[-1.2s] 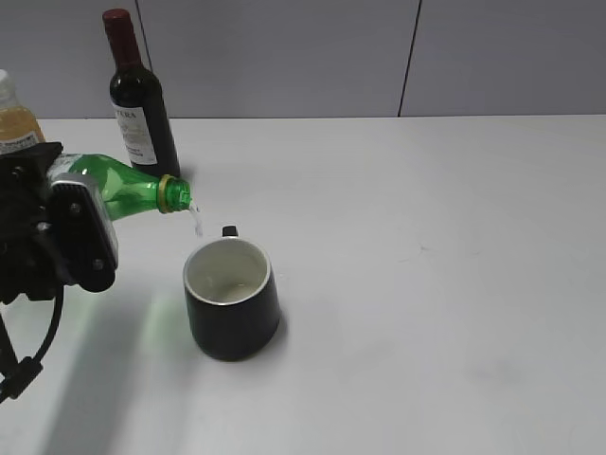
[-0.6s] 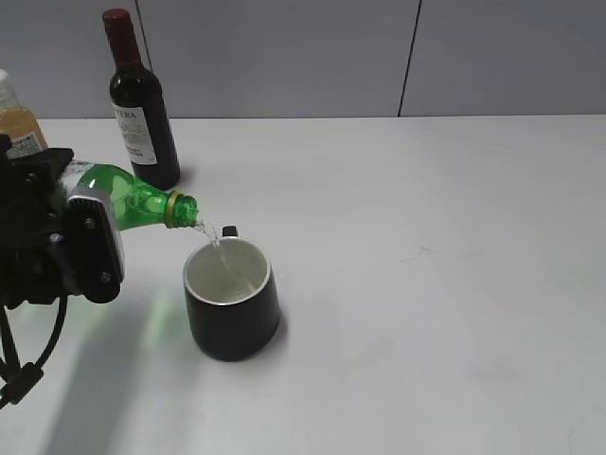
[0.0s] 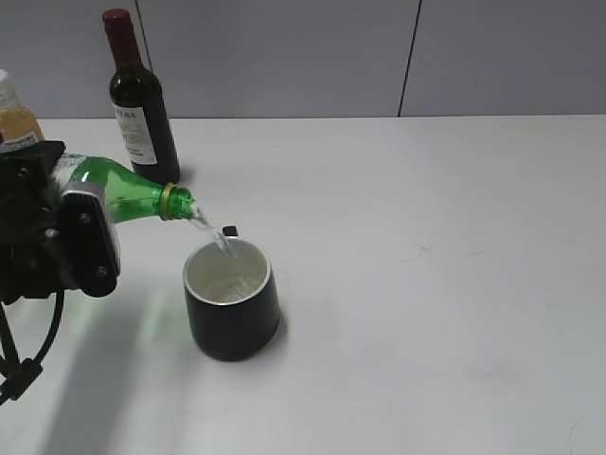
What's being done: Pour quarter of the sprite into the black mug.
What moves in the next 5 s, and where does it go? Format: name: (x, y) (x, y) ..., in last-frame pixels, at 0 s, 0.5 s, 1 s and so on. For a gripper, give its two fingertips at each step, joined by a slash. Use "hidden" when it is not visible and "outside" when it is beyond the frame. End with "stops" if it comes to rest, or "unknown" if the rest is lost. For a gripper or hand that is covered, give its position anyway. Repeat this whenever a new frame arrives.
green Sprite bottle: (77, 185) (75, 183) (73, 172) (59, 163) (63, 143) (117, 132) (185, 125) (227, 126) (225, 134) stops
robot's left gripper: (46, 150)/(58, 193) (45, 149)/(66, 191) (42, 146)/(80, 183) (35, 153)/(85, 175) (50, 134)/(96, 144) (139, 113)/(173, 127) (199, 102)/(228, 117) (230, 116)/(257, 131) (230, 127)/(257, 140) (218, 117)/(256, 135) (204, 119)/(243, 137)

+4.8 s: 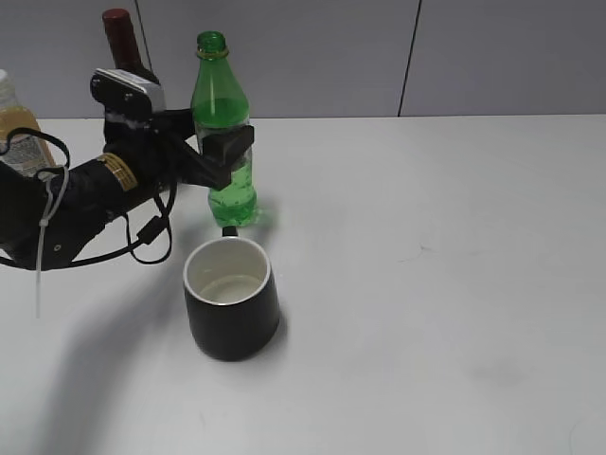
robot's left gripper: (211, 115)/(250, 132) (179, 136)/(218, 152) (126, 132)/(170, 147) (66, 131)/(117, 152) outside/(24, 184) outside outside stops

